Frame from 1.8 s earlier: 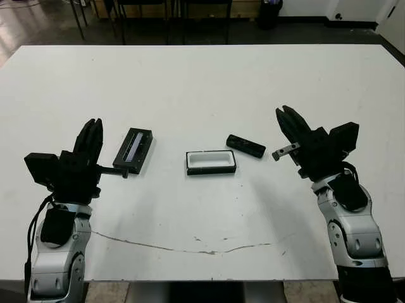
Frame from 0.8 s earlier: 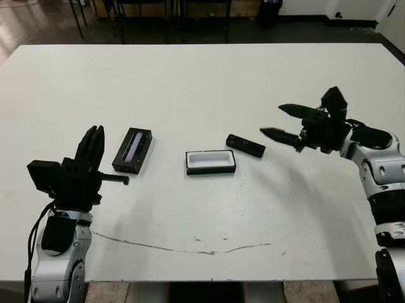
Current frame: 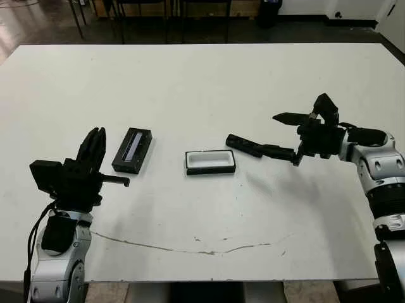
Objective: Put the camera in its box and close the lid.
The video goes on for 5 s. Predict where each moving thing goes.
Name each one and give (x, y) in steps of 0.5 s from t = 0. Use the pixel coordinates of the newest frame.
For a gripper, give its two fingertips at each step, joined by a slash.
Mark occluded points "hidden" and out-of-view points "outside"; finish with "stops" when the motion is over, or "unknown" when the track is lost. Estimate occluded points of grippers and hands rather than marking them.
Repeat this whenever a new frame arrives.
small black camera: (246, 146) (246, 146) (246, 146) (246, 146) (243, 145) (250, 133) (237, 121) (217, 136) (211, 152) (216, 148) (217, 152)
left gripper: (97, 128)/(103, 128) (97, 129)/(104, 129) (97, 131)/(104, 131) (101, 134)/(108, 134) (102, 135)/(109, 135) (103, 135)/(109, 135) (103, 135)/(109, 135) (103, 136)/(110, 136) stops
right gripper: (253, 148)/(272, 117) (247, 156)/(265, 125) (245, 159)/(262, 131) (243, 155)/(257, 135) (243, 153)/(251, 139) (251, 142)/(256, 131) (241, 131)/(245, 117) (224, 145)/(225, 127) (219, 160)/(218, 141) (223, 157)/(223, 138) (224, 160)/(223, 142)

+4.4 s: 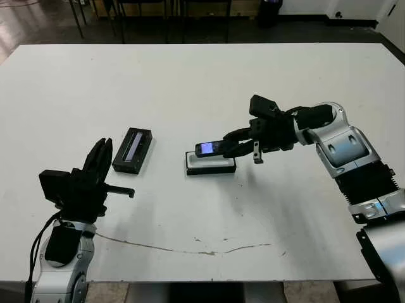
small black camera: (216, 148) (216, 151) (217, 155) (216, 158) (209, 158) stops
right gripper: (223, 156)/(223, 138) (223, 159)/(223, 141) (224, 162)/(223, 145) (224, 165)/(222, 148) (216, 165)/(215, 149) (223, 152)/(225, 126) (236, 132)/(249, 85) (235, 128)/(250, 85) (226, 136)/(234, 115) (227, 144)/(232, 133) (236, 152)/(239, 145)

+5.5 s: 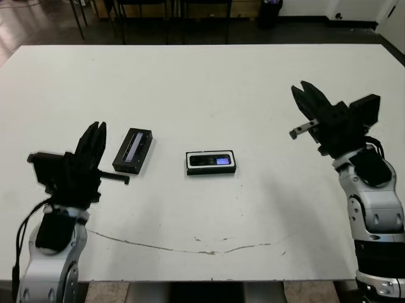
black box lid with stripe: (132, 151) (132, 151) (132, 151) (132, 151) (132, 151) (132, 151) (133, 150) (133, 148) (148, 131) (175, 130) (194, 153)
left gripper: (97, 122)/(104, 122) (112, 112)/(146, 122) (112, 123)/(148, 132) (112, 134)/(151, 141) (111, 144)/(152, 149) (109, 151)/(149, 151) (115, 151)/(147, 151) (118, 149)/(147, 150) (130, 129)/(154, 141) (156, 120)/(170, 144) (181, 137)/(187, 164)
right gripper: (292, 86)/(301, 81) (286, 97)/(296, 92) (284, 99)/(293, 94) (281, 101)/(290, 97) (279, 103)/(287, 99) (279, 105)/(287, 100) (278, 107)/(286, 102) (278, 109)/(286, 104) (278, 110)/(287, 105) (280, 111)/(289, 106) (283, 110)/(291, 106)

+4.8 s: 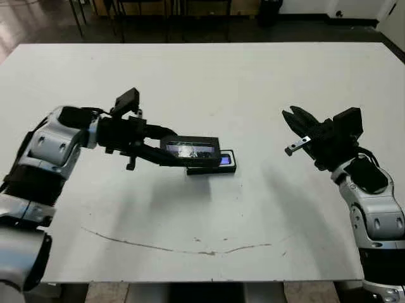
black box lid with stripe: (190, 151) (199, 155) (198, 149) (199, 149) (203, 153) (207, 155) (212, 158) (215, 161) (216, 162) (213, 162) (211, 162)
left gripper: (177, 135)/(184, 163) (186, 141)/(192, 166) (184, 135)/(191, 158) (184, 136)/(192, 159) (186, 141)/(194, 164) (190, 144)/(199, 169) (194, 148)/(203, 174) (197, 149)/(207, 176) (199, 149)/(207, 177) (188, 147)/(192, 186) (158, 127)/(173, 171)
right gripper: (282, 110)/(290, 106) (285, 110)/(293, 105) (286, 110)/(294, 105) (287, 111)/(295, 106) (287, 112)/(296, 107) (288, 111)/(297, 106) (289, 111)/(298, 106) (290, 110)/(299, 105) (289, 111)/(298, 106) (287, 113)/(296, 108) (285, 114)/(293, 110)

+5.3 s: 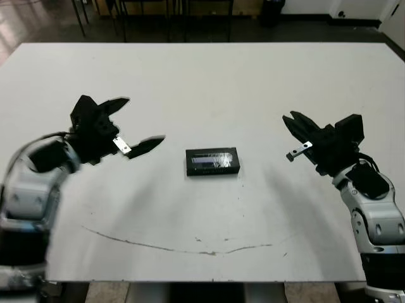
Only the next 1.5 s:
left gripper: (130, 98)/(166, 136) (181, 97)/(206, 106) (197, 141)/(208, 141) (189, 150)/(199, 152)

